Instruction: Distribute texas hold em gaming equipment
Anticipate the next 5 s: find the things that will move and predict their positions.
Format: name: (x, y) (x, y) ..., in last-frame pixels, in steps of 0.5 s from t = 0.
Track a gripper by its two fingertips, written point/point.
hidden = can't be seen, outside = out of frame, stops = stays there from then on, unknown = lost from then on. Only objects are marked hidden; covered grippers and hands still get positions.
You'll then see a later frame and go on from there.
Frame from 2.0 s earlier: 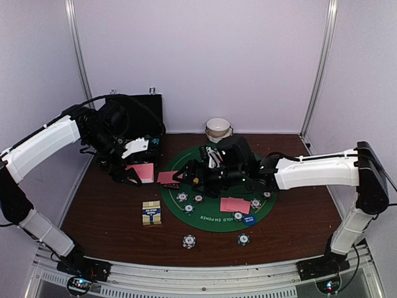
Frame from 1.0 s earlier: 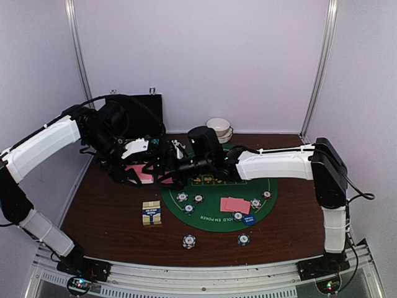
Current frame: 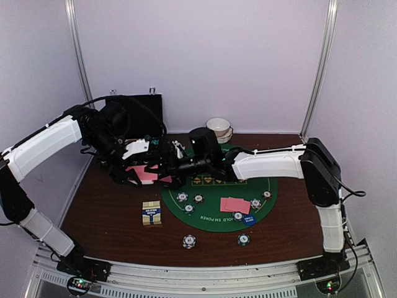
red-backed playing card with black pips: (145, 173) (148, 173) (154, 170) (171, 161) (197, 164) (212, 163) hidden hidden hidden hidden hidden
robot's right gripper: (147, 169)/(155, 180) (153, 168)/(157, 173) (156, 167)/(156, 167) (177, 157)/(177, 157) (200, 154)/(200, 154) (213, 162)/(213, 162) (203, 156)/(203, 156) (199, 155)/(199, 155) (196, 164)/(196, 164) (197, 171)/(197, 171) (198, 184)/(201, 173)

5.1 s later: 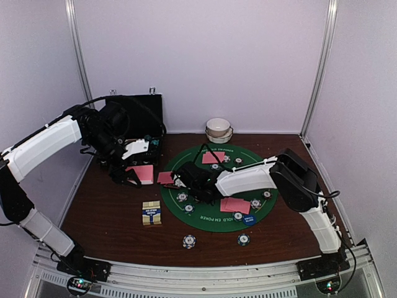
red-backed face card: (140, 173) (140, 173) (139, 174) (139, 174) (139, 174) (139, 173) (139, 173) (143, 173) (147, 173) stops
robot's right gripper: (197, 185)/(201, 172) (195, 180)/(203, 163) (191, 147)/(214, 140) (168, 157)/(187, 167) (150, 163)/(165, 179) (144, 170)/(157, 186) (133, 168)/(144, 185) (135, 172)/(145, 187) (144, 171)/(153, 184) (151, 171)/(156, 180) (152, 173)/(153, 175)

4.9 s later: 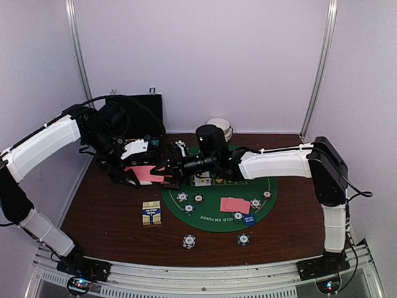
red-backed face card: (150, 173) (156, 170) (179, 165) (207, 158) hidden hidden hidden hidden (207, 179) stops
robot's right gripper: (152, 173)/(153, 176) (161, 166)/(161, 166) (183, 162)/(183, 162) (209, 161)/(209, 161) (210, 172)/(210, 172) (206, 173)/(206, 172) (209, 181)/(210, 176) (211, 188)/(217, 169) (211, 181)/(221, 164) (203, 177)/(217, 158) (169, 148)/(188, 153)

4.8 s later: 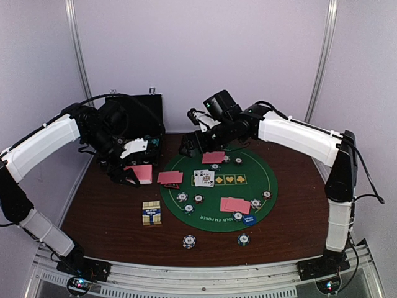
red-backed ace card: (139, 173) (138, 172) (137, 171) (135, 171) (136, 171) (137, 170) (138, 169) (140, 169) (146, 168) (156, 167) (165, 166)
robot's right gripper: (179, 153)/(200, 149) (154, 154)/(171, 168) (141, 163)/(156, 179) (136, 161)/(147, 179) (142, 170)/(152, 188) (137, 159)/(145, 178) (133, 164)/(141, 182) (134, 168)/(140, 183) (142, 167)/(148, 179) (152, 166)/(155, 171) (160, 166)/(160, 166)

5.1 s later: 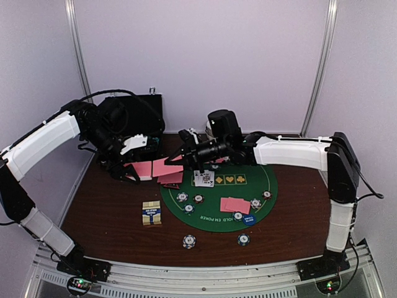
red-backed ace card: (167, 166) (188, 169) hidden hidden hidden hidden hidden (219, 180) stops
robot's right gripper: (166, 164)/(166, 164) (206, 160)/(206, 160) (223, 162)/(223, 162) (218, 171)/(218, 170) (213, 183)/(216, 171) (210, 182)/(219, 160) (213, 170)/(230, 153) (199, 148)/(221, 150) (170, 157)/(187, 170) (154, 168)/(168, 183) (149, 168)/(162, 185)

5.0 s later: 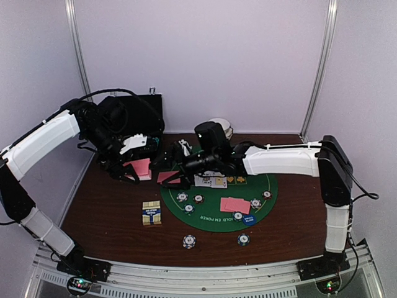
red-backed playing card: (138, 167) (138, 169) (138, 169) (139, 168) (140, 168) (143, 168) (147, 167) stops
robot's right gripper: (149, 168)/(162, 185) (158, 180)/(171, 196) (153, 164)/(163, 180) (141, 167)/(149, 182) (133, 169)/(140, 183) (141, 168)/(148, 180) (148, 167)/(153, 175) (152, 167)/(153, 168) (155, 164)/(158, 170) (155, 165)/(158, 171) (160, 168)/(160, 168)

